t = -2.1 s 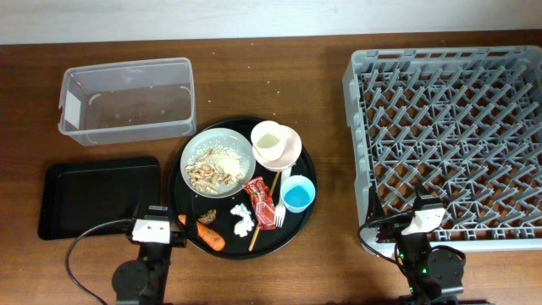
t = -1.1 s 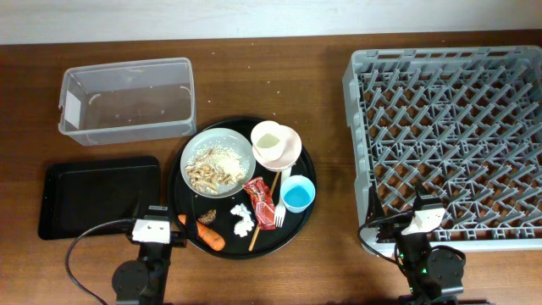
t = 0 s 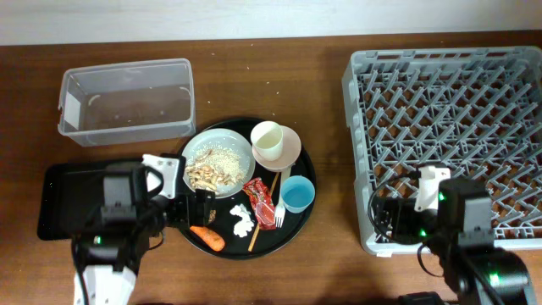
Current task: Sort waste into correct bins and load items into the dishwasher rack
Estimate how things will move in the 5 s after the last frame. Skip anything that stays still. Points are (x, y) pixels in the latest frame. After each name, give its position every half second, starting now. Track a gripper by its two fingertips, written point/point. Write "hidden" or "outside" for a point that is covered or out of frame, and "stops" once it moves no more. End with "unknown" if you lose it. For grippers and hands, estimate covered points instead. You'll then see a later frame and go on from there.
crumpled white tissue: (242, 219) (242, 219) (212, 159) (182, 125) (159, 119) (151, 117) (151, 117) (151, 117) hidden (151, 117) hidden
red wrapper: (260, 202) (260, 202) (260, 202) (261, 203) (261, 203) (235, 176) (166, 104) stops
white cup: (268, 140) (268, 140) (268, 140) (268, 140) (268, 140) (268, 140) (268, 140) (274, 138) (300, 139) (348, 160) (426, 179)
robot's left gripper: (173, 192)/(213, 196) (224, 217)/(250, 222) (236, 196)/(236, 196) (143, 105)/(176, 101) (240, 208)/(264, 203) (249, 200)/(249, 200) (135, 120)/(172, 106) (256, 133)/(259, 133) (286, 138)/(286, 138) (313, 149)/(313, 149) (199, 155)/(207, 152)
robot's right gripper: (373, 201)/(417, 200) (367, 205)/(409, 206) (367, 206)/(409, 207) (367, 206)/(409, 207) (367, 205)/(409, 207) (367, 205)/(409, 207) (367, 205)/(409, 207) (367, 208)/(409, 210) (331, 181)/(347, 158) (329, 178)/(334, 160) (464, 171)/(488, 184)

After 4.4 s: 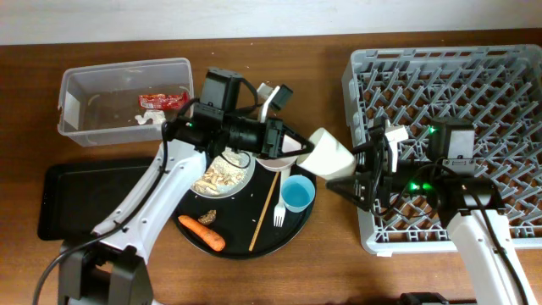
white cup: (327, 155) (405, 174) (484, 192) (487, 191) (487, 191) hidden hidden (487, 191) stops
blue cup: (297, 193) (297, 193) (297, 193) (297, 193) (296, 183) (310, 138) (329, 134) (489, 131) (473, 151) stops
robot's left gripper: (312, 148)/(312, 148) (224, 154)/(232, 151) (195, 156)/(204, 153) (254, 171)/(271, 173) (273, 182)/(273, 182) (292, 140)/(292, 140) (287, 144)/(294, 143) (211, 157)/(233, 157) (208, 157)/(234, 157) (196, 161)/(223, 159) (165, 163)/(192, 156)
robot's right gripper: (328, 184)/(334, 159) (401, 164)/(423, 168) (473, 183)/(508, 213) (406, 160)/(446, 174) (401, 163)/(443, 175) (314, 163)/(323, 140) (310, 158)/(314, 144) (475, 145)/(498, 157) (459, 136)/(494, 161) (310, 143)/(338, 139) (302, 149)/(302, 149)

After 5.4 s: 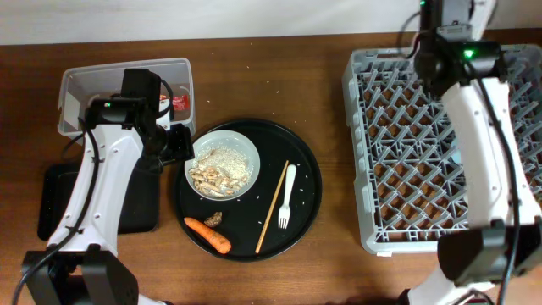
pink bowl: hidden (465, 86) hidden (448, 105) stops
white plastic fork: (287, 197) (287, 197) (287, 197) (287, 197) (288, 197) (292, 195) (294, 135) (309, 133) (313, 136) stops
robot's right gripper: (472, 54)/(472, 54) (467, 89)/(468, 89) (421, 85)/(471, 99) (272, 203)/(312, 201) (284, 216)/(300, 217) (291, 216)/(297, 216) (377, 181)/(378, 181) (376, 178)/(379, 178) (314, 112)/(339, 105) (301, 133)/(322, 126) (307, 135)/(314, 133)

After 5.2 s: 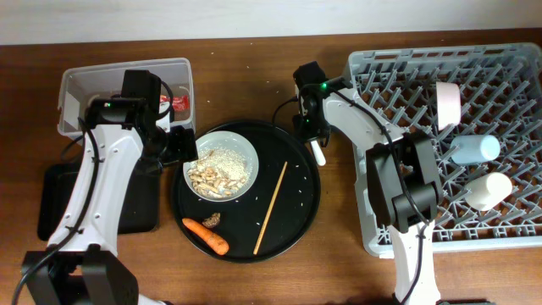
white plastic fork: (313, 136) (340, 120) hidden hidden (375, 170) stops
wooden chopstick: (270, 208) (270, 208) (270, 208) (270, 209) (281, 200) (302, 180) hidden hidden hidden hidden hidden
grey plate: (221, 166) (221, 166) (221, 166) (221, 166) (216, 170) (207, 180) (207, 180) (207, 180) (206, 180) (200, 184) (160, 178)
rice and food scraps: (218, 173) (218, 173) (218, 173) (217, 173) (213, 178) (204, 187) (204, 187) (204, 187) (204, 188) (200, 191) (160, 185)
carrot: (206, 236) (206, 236) (206, 236) (205, 235) (206, 241) (210, 253) stops
brown food lump: (212, 220) (212, 220) (212, 220) (211, 220) (211, 225) (213, 235) stops
round black tray: (246, 191) (246, 191) (246, 191) (245, 191) (242, 193) (237, 198) (237, 198) (237, 198) (237, 198) (234, 200) (232, 199)
robot's left gripper: (161, 165)/(195, 157) (161, 166)/(195, 157) (161, 165)/(195, 157) (161, 165)/(195, 156) (161, 165)/(196, 157) (161, 166)/(196, 157) (164, 166)/(199, 157) (238, 176)/(268, 179) (240, 184)/(269, 188) (243, 188)/(243, 188) (217, 172)/(217, 172)
robot's right gripper: (310, 135)/(312, 134) (359, 109)/(360, 109) (370, 161)/(380, 161) (270, 178)/(289, 178) (270, 208)/(270, 208) (369, 159)/(369, 159) (382, 164)/(394, 163) (388, 178)/(405, 178) stops

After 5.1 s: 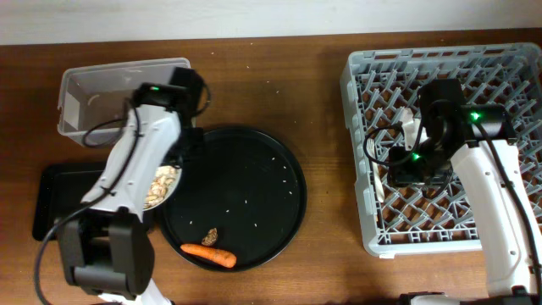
grey plate: (146, 175) (157, 175) (194, 168) (230, 161) (239, 175) (244, 184) hidden hidden hidden (401, 104) (401, 104)
rice and food scraps: (147, 182) (129, 190) (127, 192) stops
carrot: (209, 255) (209, 255) (209, 255) (209, 255) (209, 255) (209, 255) (209, 255) (209, 254) (211, 247) (192, 232) (120, 207)
brown food lump: (210, 238) (210, 238) (210, 238) (210, 238) (210, 238) (210, 238) (210, 238) (210, 238) hidden hidden (207, 213)
robot's left gripper: (185, 164)/(185, 164) (139, 152)/(139, 152) (99, 144)/(99, 144) (246, 160)/(246, 160) (191, 161)/(232, 159) (122, 170)/(163, 151) (122, 170)/(163, 150) (122, 170)/(163, 150) (206, 260)/(243, 238) (201, 240)/(209, 235) (102, 212)/(107, 204)
robot's right gripper: (389, 180)/(406, 180) (390, 181)/(407, 181) (391, 181)/(408, 181) (391, 182)/(408, 182) (357, 175)/(392, 174) (276, 191)/(277, 191) (473, 98)/(474, 98) (412, 113)/(466, 125) (404, 138)/(456, 145) stops

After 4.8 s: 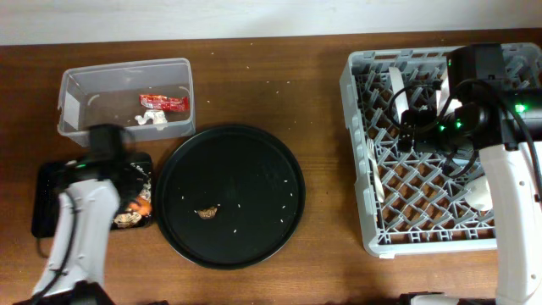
carrot: (131, 201) (108, 212) stops
robot's left gripper: (127, 201)/(134, 194) (100, 222)/(117, 194) (194, 211)/(233, 204) (210, 213)/(222, 211) (122, 180)/(123, 180) (147, 175)/(169, 163) (135, 203)/(184, 200) (134, 209)/(183, 206) (134, 209)/(183, 206) (128, 213)/(178, 209) (143, 193)/(188, 194)
robot's right gripper: (404, 139)/(456, 145) (404, 139)/(456, 145) (404, 139)/(456, 145) (404, 139)/(456, 146) (404, 139)/(456, 146) (391, 134)/(441, 139) (397, 176)/(448, 176) (406, 209)/(459, 210) (379, 185)/(422, 183) stops

